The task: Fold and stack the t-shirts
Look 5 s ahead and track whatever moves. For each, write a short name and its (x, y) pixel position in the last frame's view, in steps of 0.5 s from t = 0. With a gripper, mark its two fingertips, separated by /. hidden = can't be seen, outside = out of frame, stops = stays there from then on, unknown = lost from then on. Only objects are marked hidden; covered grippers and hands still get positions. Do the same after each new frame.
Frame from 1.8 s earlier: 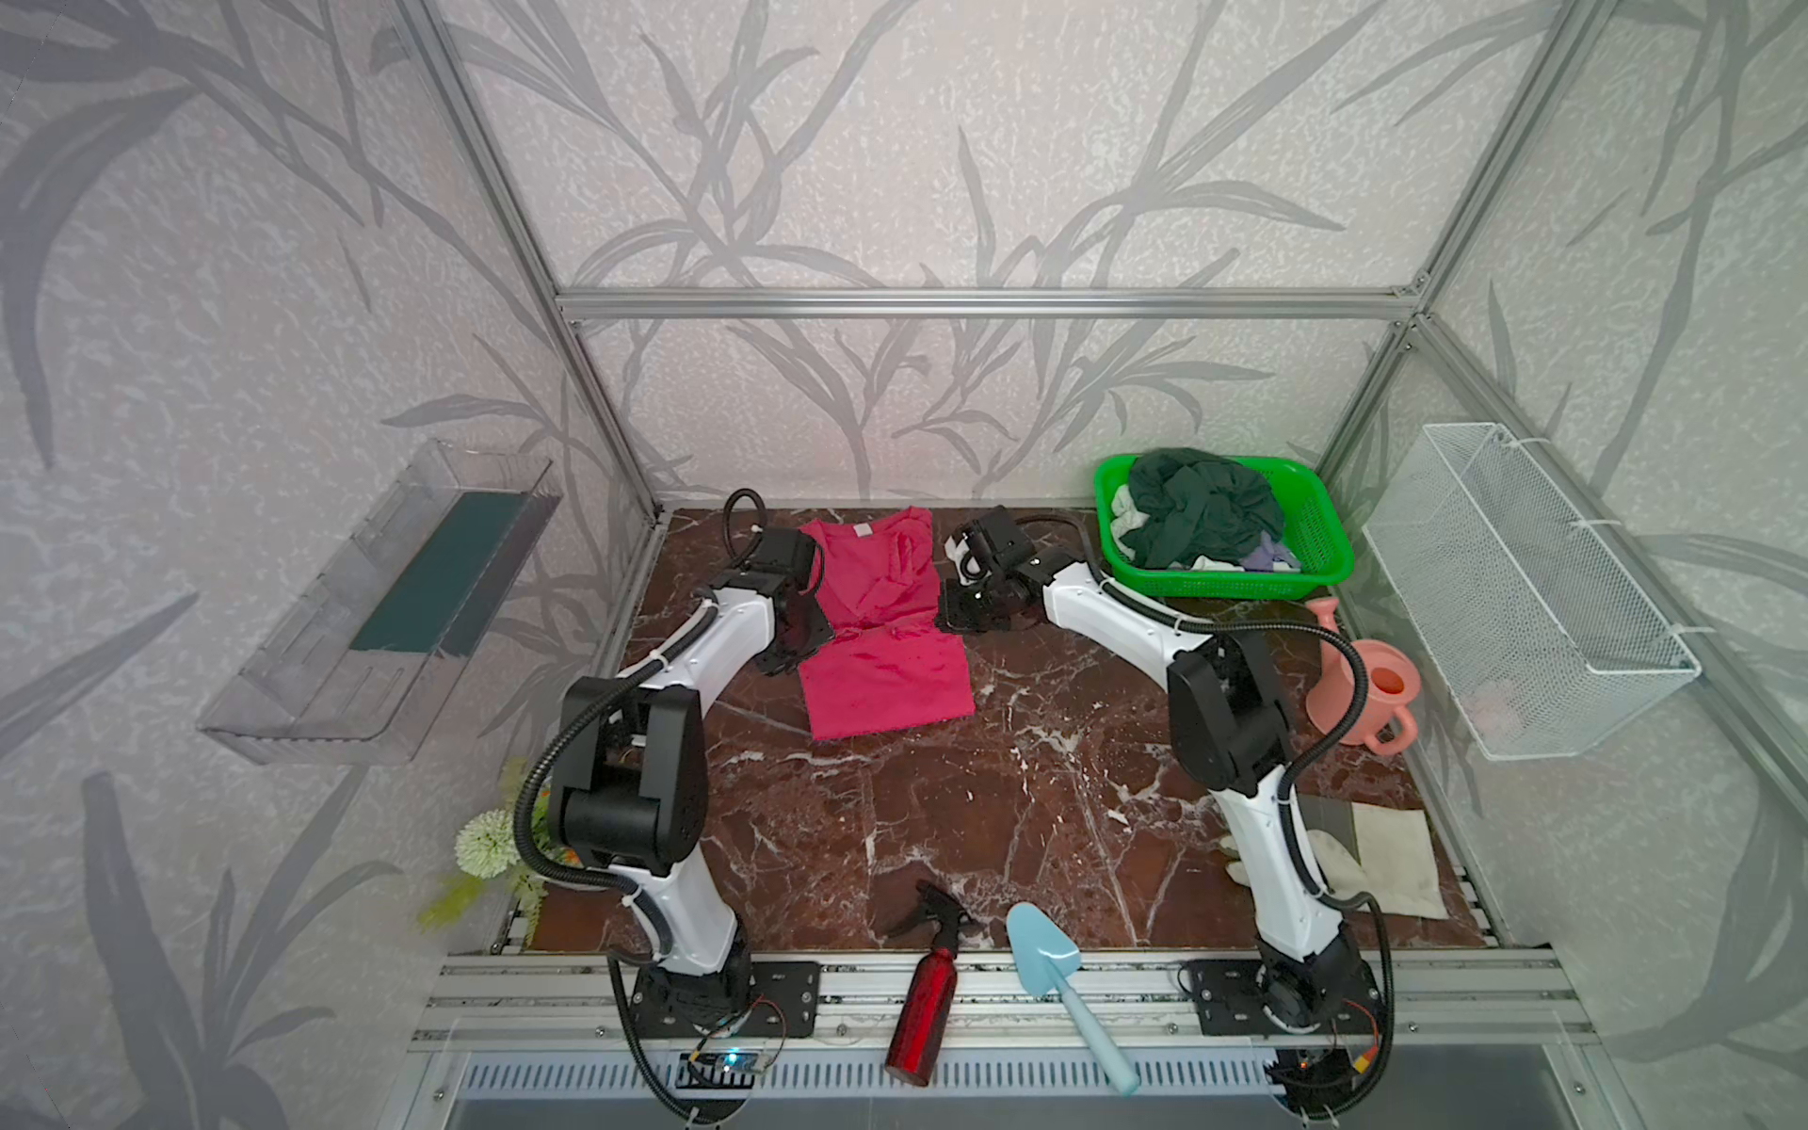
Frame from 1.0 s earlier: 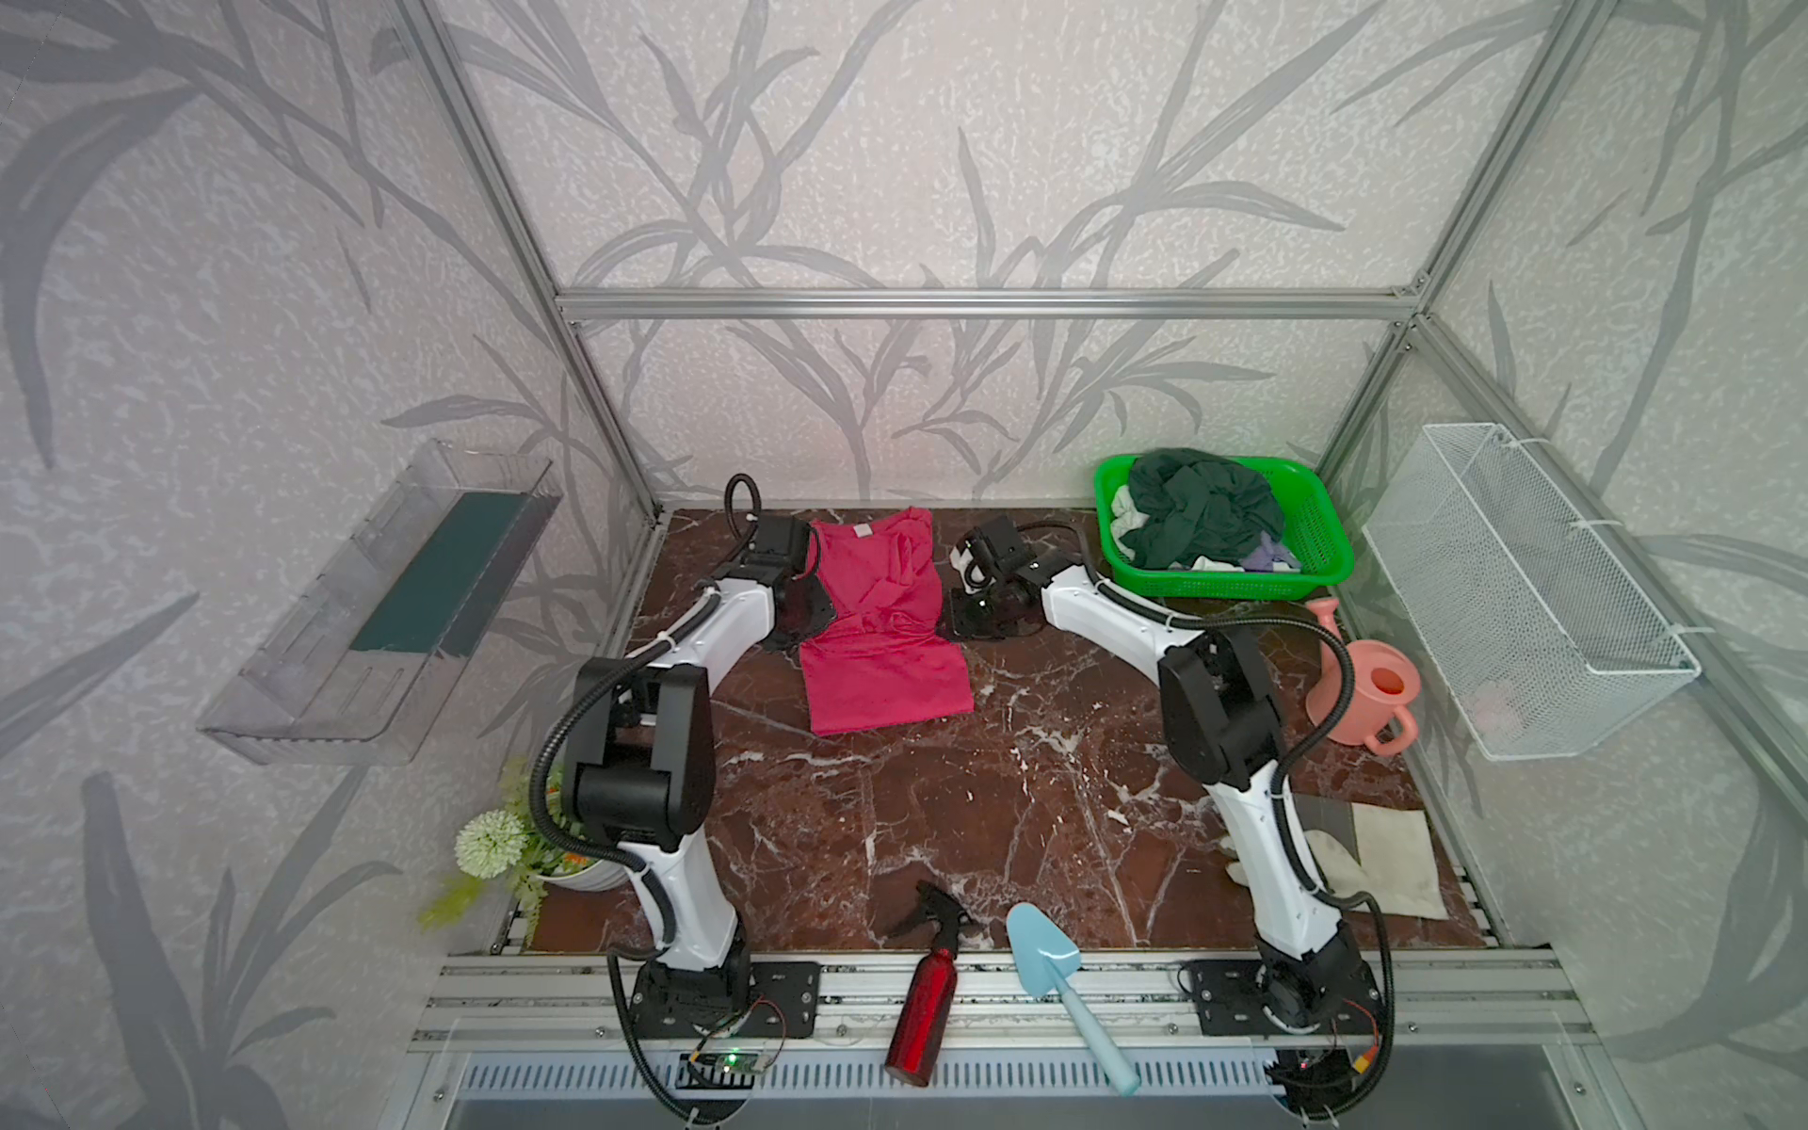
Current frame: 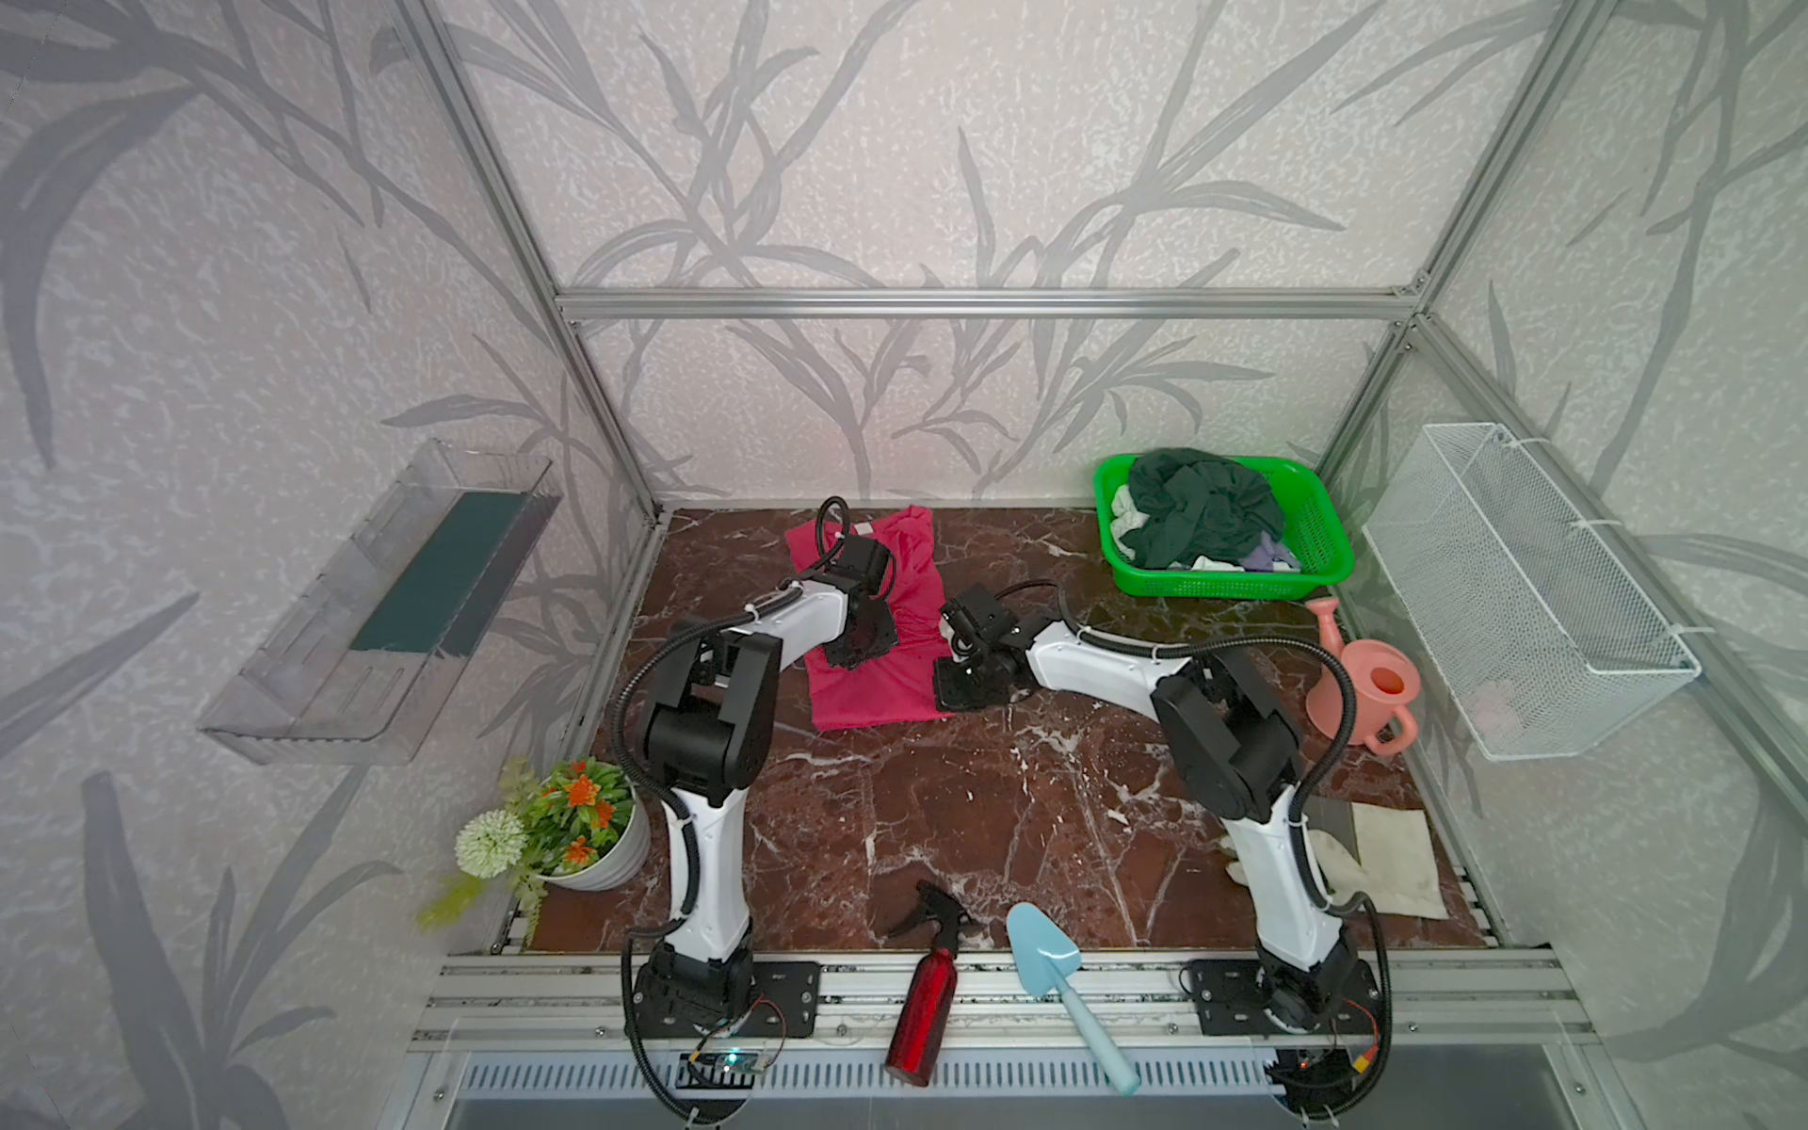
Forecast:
robot's left gripper: (861, 650)/(874, 646) (821, 584)/(833, 579) (804, 630)/(816, 624) (803, 623)/(814, 617) (819, 654)/(831, 648) (825, 734)/(836, 729) (832, 709)/(843, 703) (868, 728)/(877, 724) (830, 758)/(849, 750) (846, 756)/(863, 748) (850, 761)/(851, 761)
robot's right gripper: (937, 703)/(940, 703) (938, 704)/(941, 704) (912, 609)/(916, 609) (919, 606)/(923, 606) (946, 622)/(950, 622) (945, 700)/(948, 700) (949, 702)/(952, 703) (952, 702)/(956, 703) (979, 721)/(983, 722) (983, 729)/(1007, 733) (988, 734)/(1011, 738)

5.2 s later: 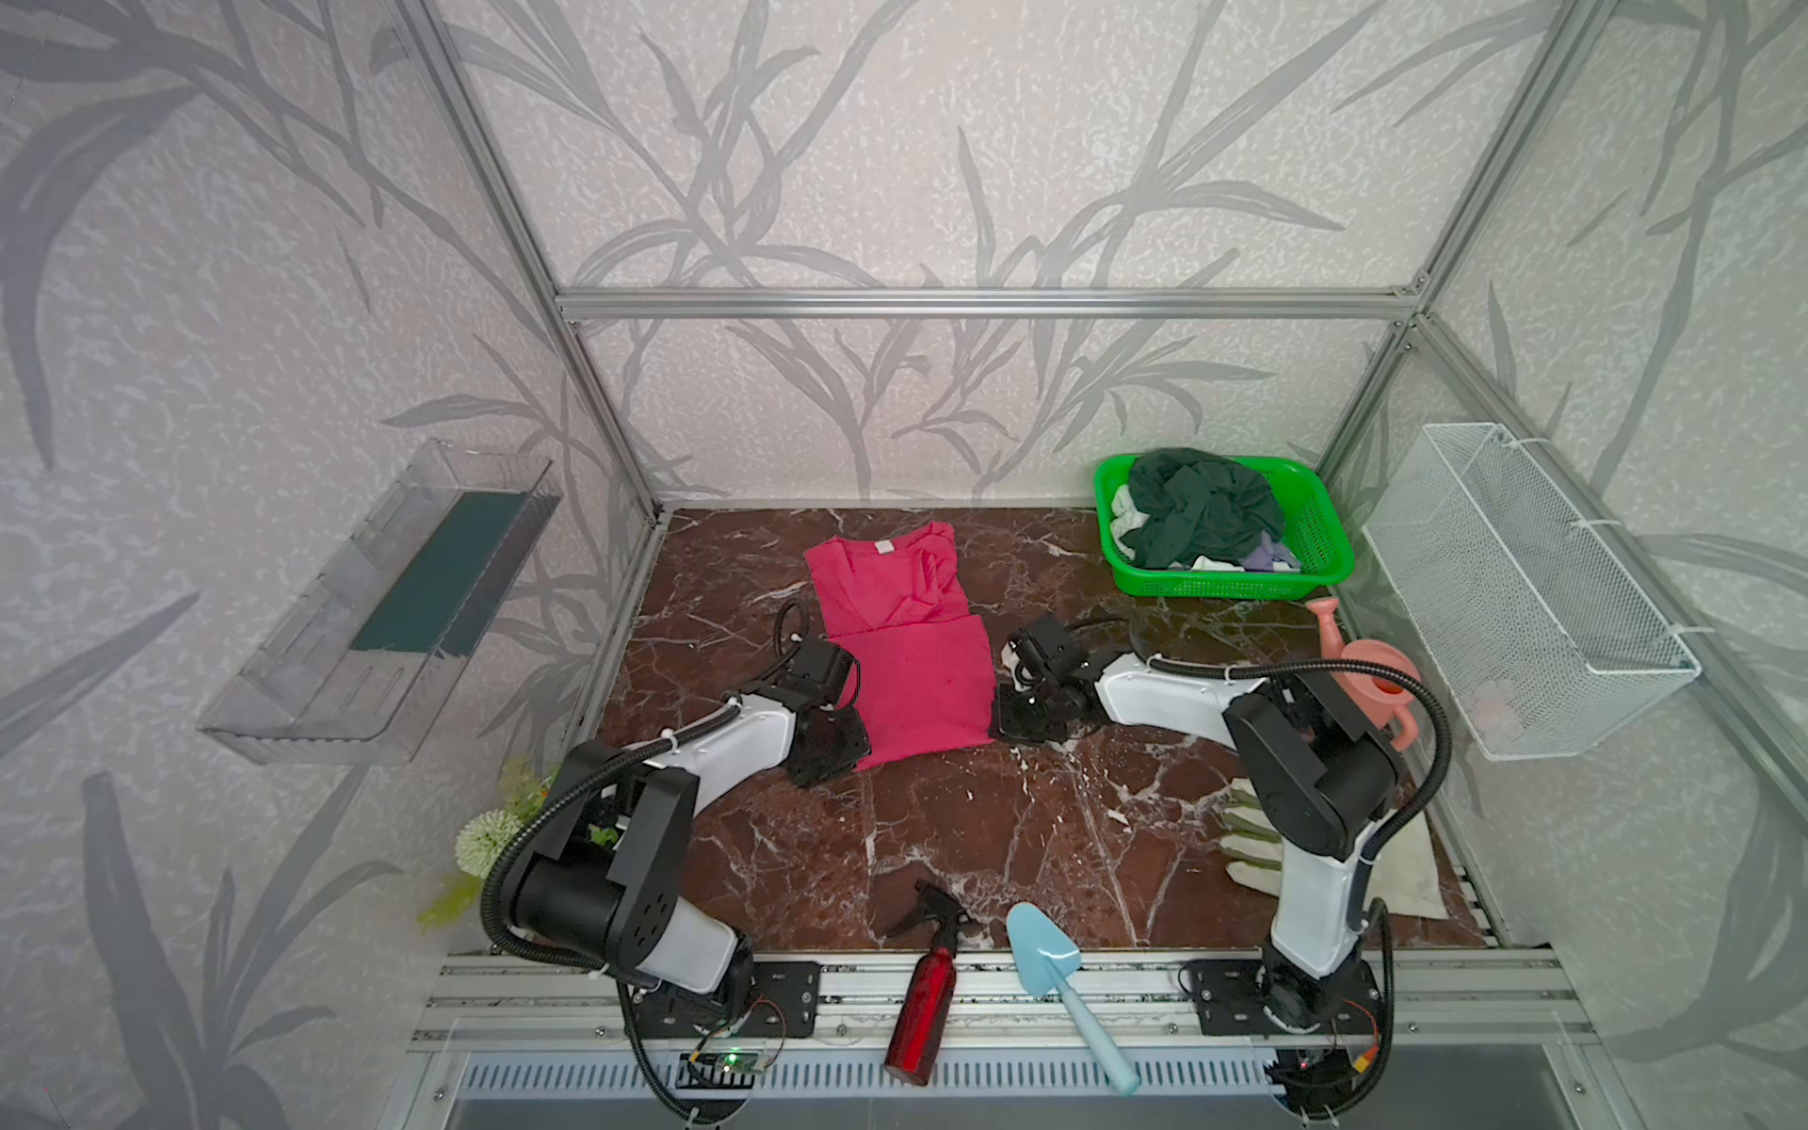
magenta t-shirt: (904, 644) (918, 686) (915, 703) (915, 683) (910, 670) (909, 661) (910, 658) (910, 658) (906, 653) (903, 642) (907, 636)
robot's left gripper: (849, 764)/(849, 763) (851, 804)/(851, 804) (835, 800)/(836, 800) (818, 692)/(819, 692) (808, 638)/(808, 638) (824, 606)/(824, 605) (812, 633)/(828, 623) (826, 622)/(834, 617) (829, 607)/(829, 607) (827, 582)/(827, 582) (811, 595)/(825, 587)
robot's right gripper: (990, 734)/(996, 735) (1013, 769)/(1015, 769) (1004, 739)/(1006, 739) (991, 652)/(992, 652) (962, 604)/(964, 605) (954, 589)/(955, 589) (950, 603)/(981, 612) (949, 589)/(960, 591) (957, 600)/(958, 601) (955, 567)/(956, 567) (956, 588)/(993, 594)

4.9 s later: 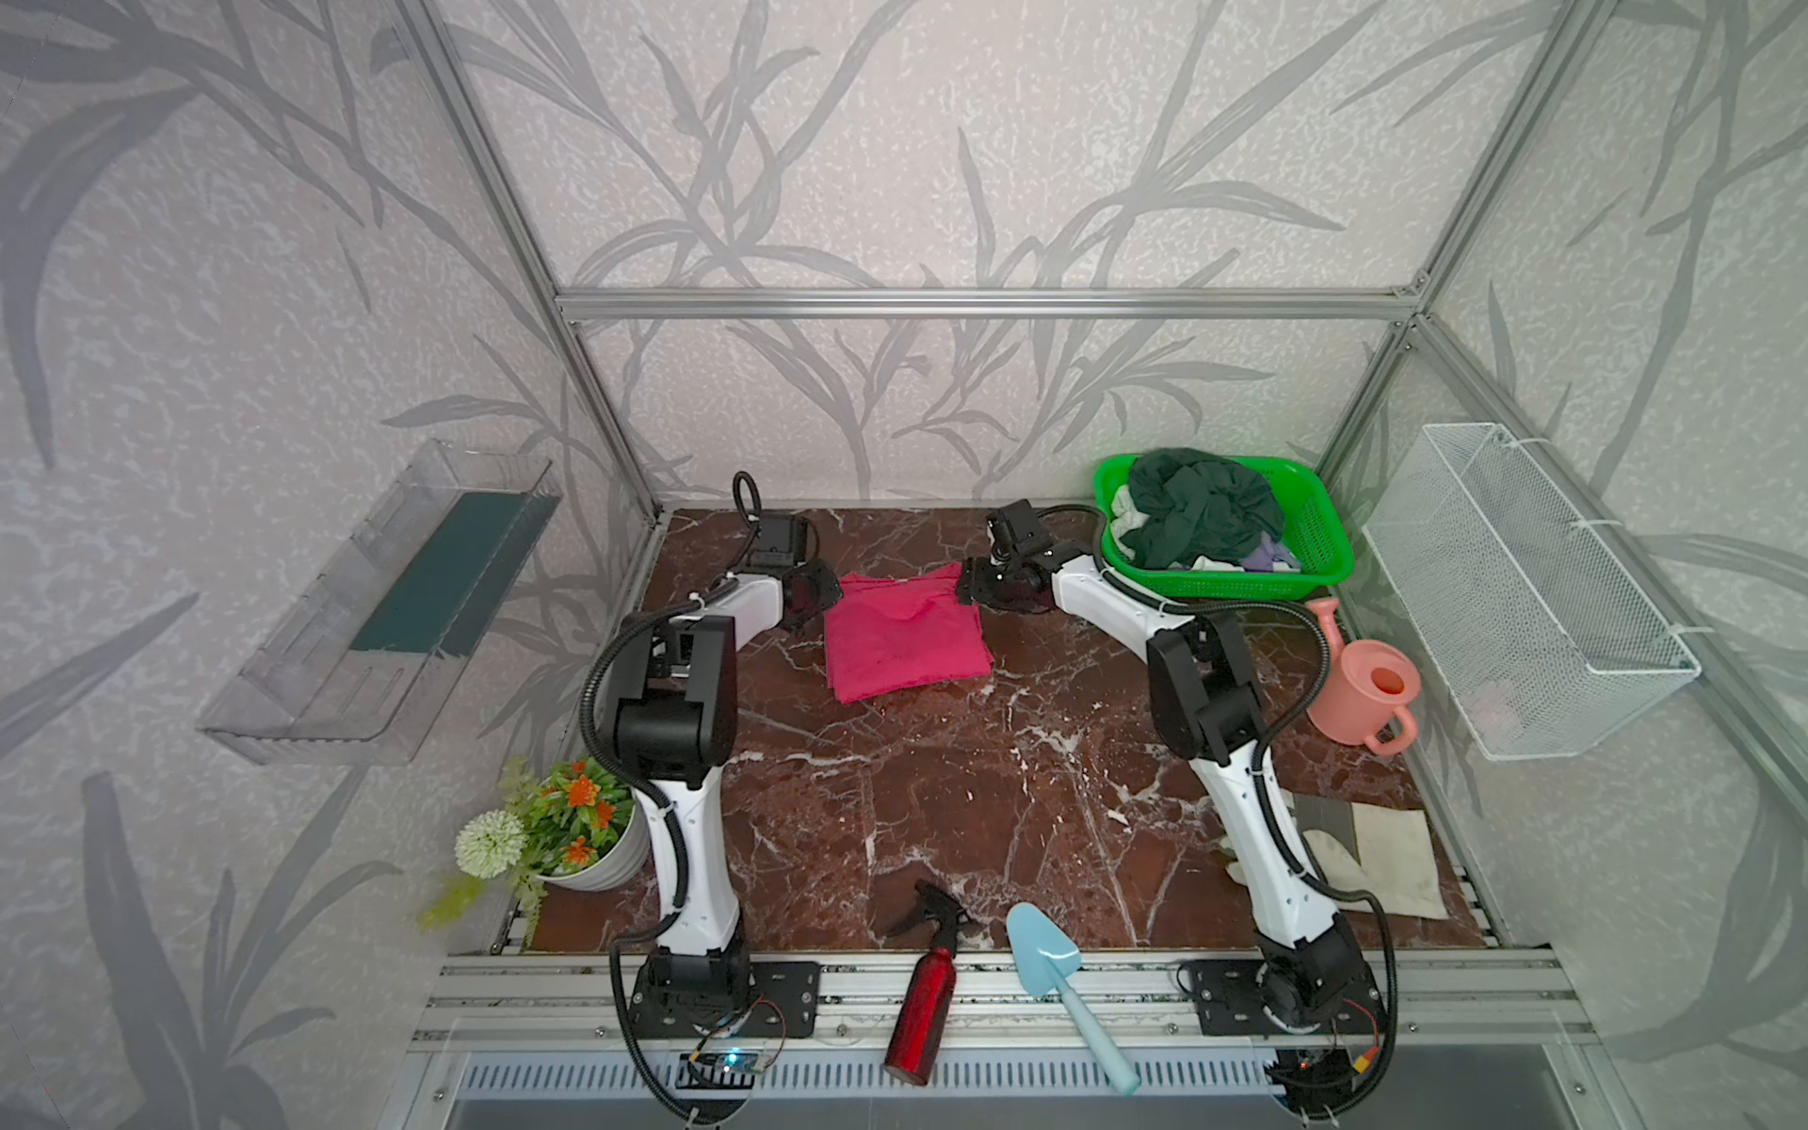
magenta t-shirt: (907, 636) (907, 638) (907, 633) (910, 630) (912, 627) (912, 630) (912, 630) (920, 630) (928, 628) (870, 603) (782, 596)
robot's left gripper: (816, 597)/(826, 590) (834, 591)/(846, 584) (842, 599)/(853, 592) (840, 600)/(854, 593) (879, 659)/(892, 652) (867, 678)/(879, 672) (824, 646)/(851, 630) (836, 629)/(864, 613) (873, 616)/(874, 615) (822, 555)/(823, 555) (722, 565)/(723, 565)
robot's right gripper: (953, 588)/(991, 595) (915, 580)/(933, 583) (925, 582)/(942, 586) (964, 596)/(982, 601) (937, 619)/(955, 625) (960, 652)/(976, 657) (988, 667)/(1005, 673) (983, 688)/(1015, 696) (980, 704)/(1030, 708) stops

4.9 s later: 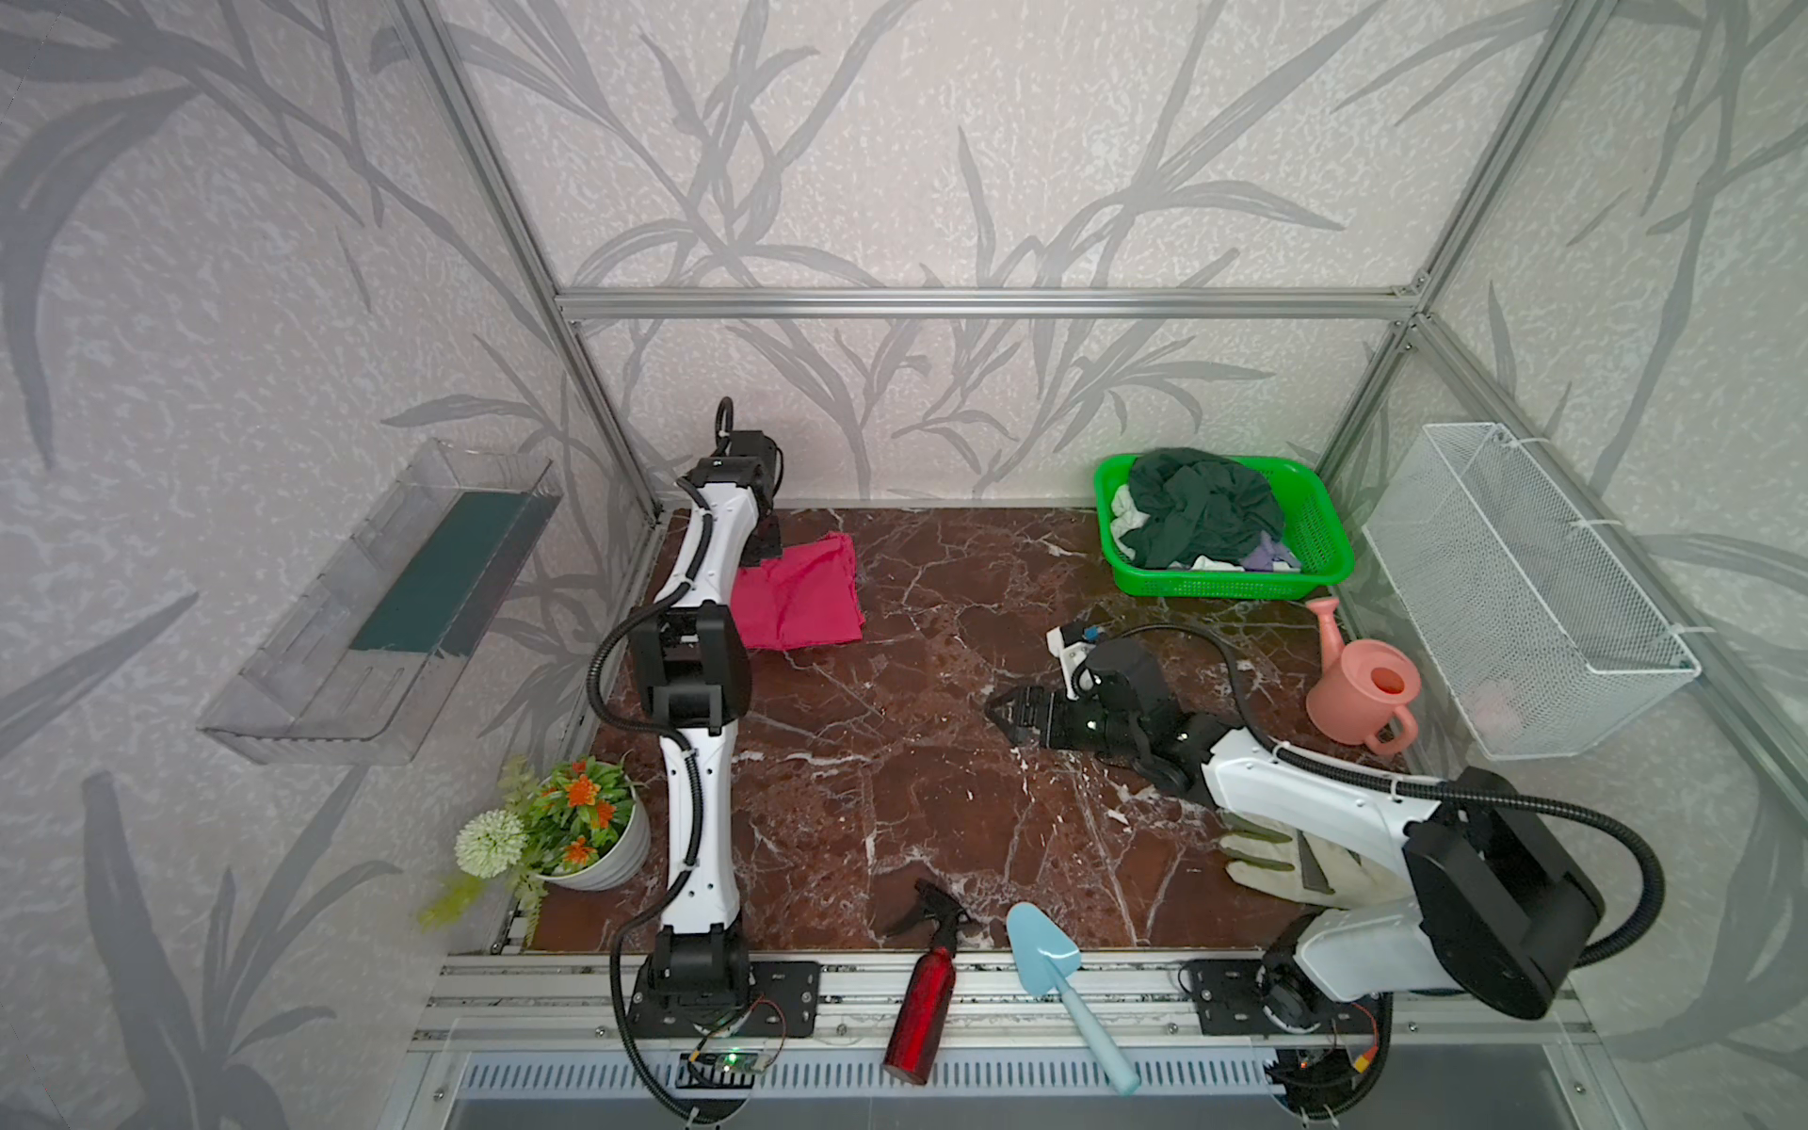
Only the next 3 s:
magenta t-shirt: (788, 596) (756, 598) stops
robot's left gripper: (736, 563)/(737, 562) (693, 559)/(717, 554) (714, 574)/(741, 563) (779, 651)/(849, 640) (712, 695)/(781, 688) (692, 674)/(761, 658) (704, 667)/(772, 654)
robot's right gripper: (987, 711)/(1036, 716) (1002, 705)/(1054, 709) (1035, 699)/(1090, 705) (1148, 673)/(1214, 688) (1186, 709)/(1260, 706) (1166, 664)/(1234, 660) (1150, 656)/(1215, 646)

